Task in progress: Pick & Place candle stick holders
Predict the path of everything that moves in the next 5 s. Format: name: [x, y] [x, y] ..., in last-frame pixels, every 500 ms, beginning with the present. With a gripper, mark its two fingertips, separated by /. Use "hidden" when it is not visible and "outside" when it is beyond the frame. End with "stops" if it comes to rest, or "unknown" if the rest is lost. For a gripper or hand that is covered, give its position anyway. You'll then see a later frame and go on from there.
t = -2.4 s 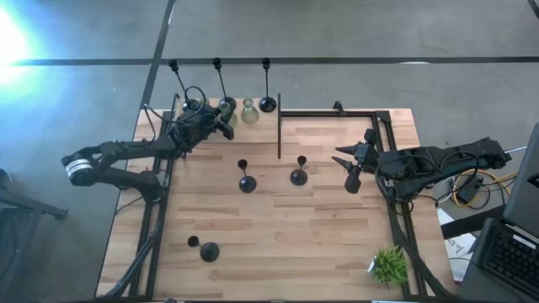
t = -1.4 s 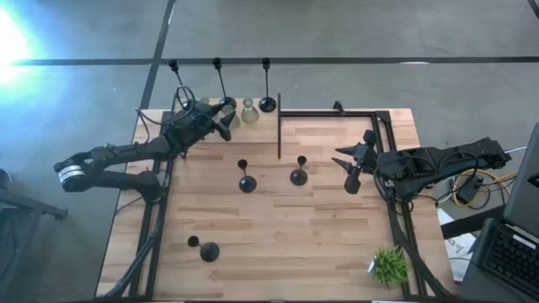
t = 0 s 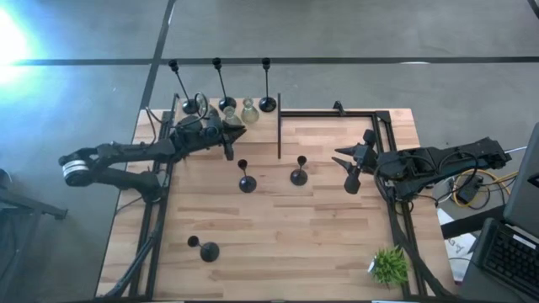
robot's left gripper: [245, 127]/[246, 130] [243, 121]/[243, 121] [239, 116]/[239, 116] [236, 113]/[236, 113] [235, 113]/[235, 113] [239, 117]/[239, 117] [226, 147]/[226, 147] [208, 188]/[208, 189] [197, 210]/[197, 210] [203, 199]/[203, 200] [195, 217]/[195, 217]

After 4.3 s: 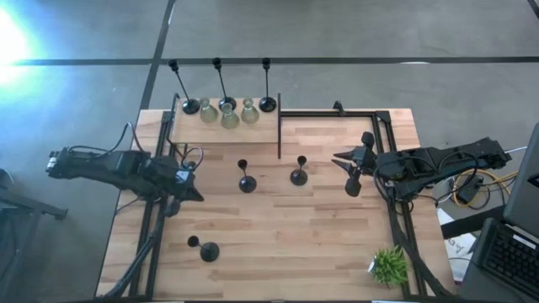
black candlestick holder: [204, 249] [204, 249] [204, 249] [204, 249] [204, 249] [204, 249] [204, 249] [204, 249] [204, 249] [198, 247] [192, 209]
robot's left gripper: [202, 200]/[202, 200] [199, 209]/[199, 209] [193, 221]/[193, 221] [194, 234]/[194, 234] [194, 239]/[192, 240] [199, 237]/[192, 243] [202, 238]/[194, 245] [204, 244]/[196, 251] [208, 251]/[200, 258] [206, 255]/[206, 255] [212, 212]/[211, 213]

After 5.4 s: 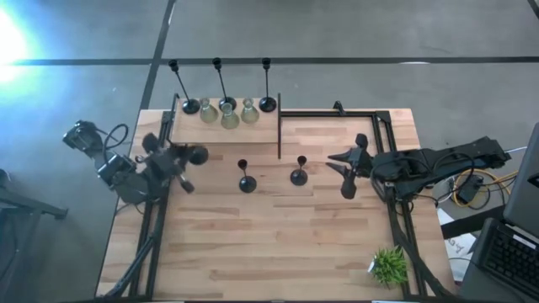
black candlestick holder: [188, 151] [181, 129] [187, 121] [196, 118] stops
robot's left gripper: [197, 145]/[197, 146] [182, 115]/[182, 115] [191, 107]/[191, 107] [199, 105]/[199, 105] [204, 103]/[204, 103] [204, 103]/[204, 103] [202, 102]/[203, 103] [201, 101]/[205, 104] [200, 102]/[208, 108] [190, 109]/[198, 116] [189, 136]/[192, 145]
robot's right gripper: [327, 163]/[328, 158] [321, 163]/[323, 157] [321, 158]/[323, 153] [321, 159]/[323, 153] [321, 159]/[323, 153] [321, 159]/[323, 154] [321, 159]/[323, 153] [321, 159]/[323, 153] [321, 159]/[323, 153] [321, 160]/[323, 154] [314, 169]/[316, 162]

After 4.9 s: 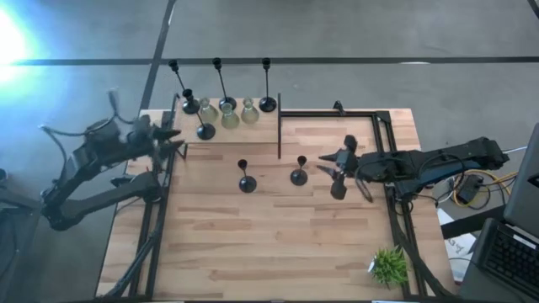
short black candlestick holder: [246, 177] [246, 177] [246, 177] [246, 177] [246, 177] [246, 177] [246, 177] [246, 176] [246, 174] [243, 166] [232, 145]
robot's left gripper: [189, 132]/[193, 141] [188, 146]/[188, 157] [190, 147]/[190, 157] [200, 169]/[198, 178] [216, 173]/[214, 180] [226, 173]/[226, 180] [237, 168]/[237, 175] [244, 169]/[245, 176] [248, 169]/[249, 175] [248, 165]/[248, 166] [233, 141]/[233, 142]
robot's right gripper: [317, 165]/[319, 159] [285, 182]/[286, 175] [259, 183]/[259, 178] [258, 185]/[258, 178] [278, 180]/[278, 174] [325, 174]/[325, 171] [346, 167]/[346, 165] [350, 158]/[351, 156] stops

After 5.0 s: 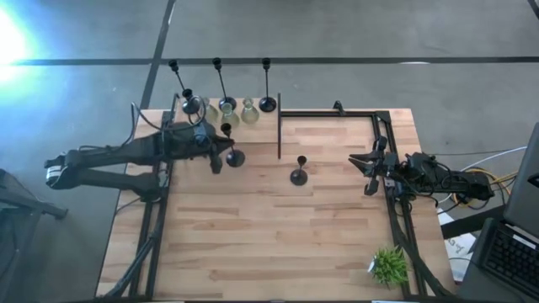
short black candlestick holder: [232, 146] [227, 136] [227, 127] [225, 124] [224, 130] [222, 137] [223, 133] [224, 128] [225, 124] stops
robot's left gripper: [233, 142]/[234, 143] [229, 131]/[229, 132] [227, 122]/[227, 123] [226, 119]/[226, 120] [229, 127]/[229, 128] [222, 132]/[223, 132] [226, 130]/[227, 130] [225, 122]/[226, 122] [224, 120]/[225, 120] stops

